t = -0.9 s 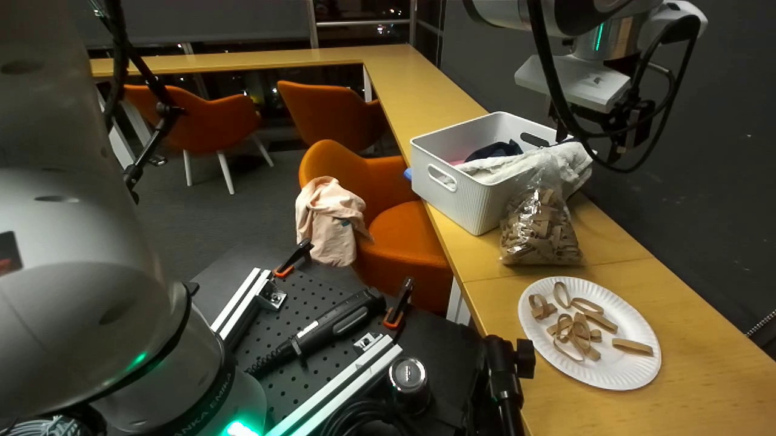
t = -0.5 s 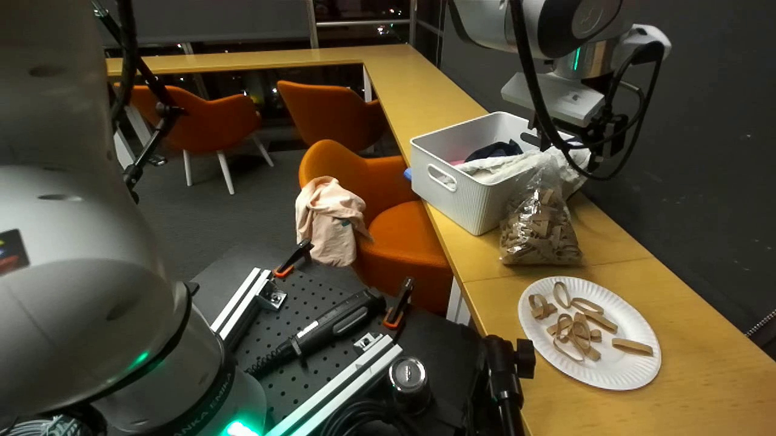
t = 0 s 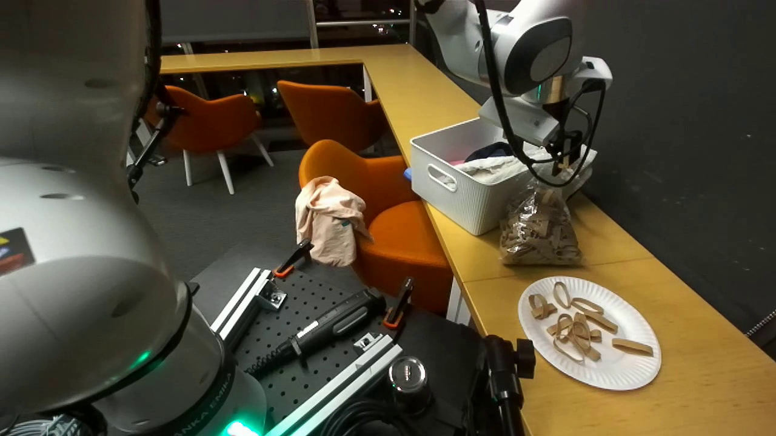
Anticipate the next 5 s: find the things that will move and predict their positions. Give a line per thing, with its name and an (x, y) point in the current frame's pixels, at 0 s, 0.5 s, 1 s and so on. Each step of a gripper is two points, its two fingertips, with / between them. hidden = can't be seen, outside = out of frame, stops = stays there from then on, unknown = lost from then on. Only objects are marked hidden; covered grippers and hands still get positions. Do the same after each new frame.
gripper: (555, 173)/(519, 156) (554, 169)/(520, 154) (560, 175)/(527, 159) (555, 173)/(538, 165) (547, 167)/(546, 166) (553, 162)/(552, 161) (555, 155)/(554, 155) (563, 159)/(543, 148) (568, 171)/(534, 153) (553, 174)/(533, 163) (543, 172)/(542, 171)

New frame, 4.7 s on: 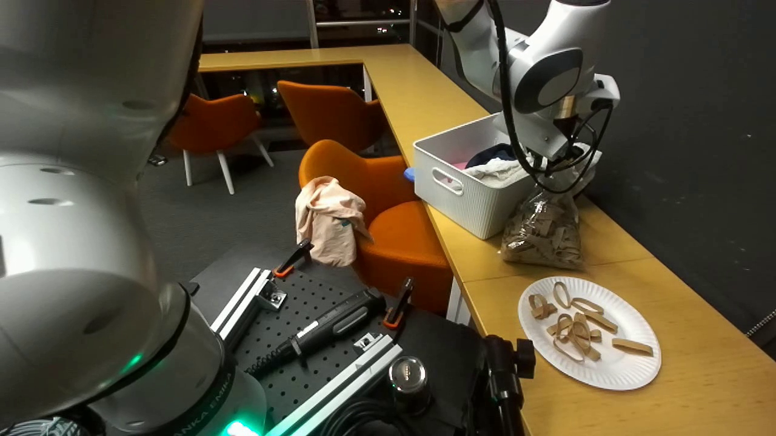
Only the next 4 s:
clear plastic bag of rubber bands: (544, 225) (544, 225) (548, 219) (550, 211) (551, 200) (550, 193) (547, 189) (542, 196) (544, 215)
gripper: (548, 175)/(537, 168) (544, 171)/(544, 171) (554, 162)/(554, 162) (560, 157)/(559, 156) (561, 142)/(560, 142) (538, 130)/(538, 129) (551, 127)/(551, 126) (537, 134)/(536, 134) (548, 138)/(529, 133)

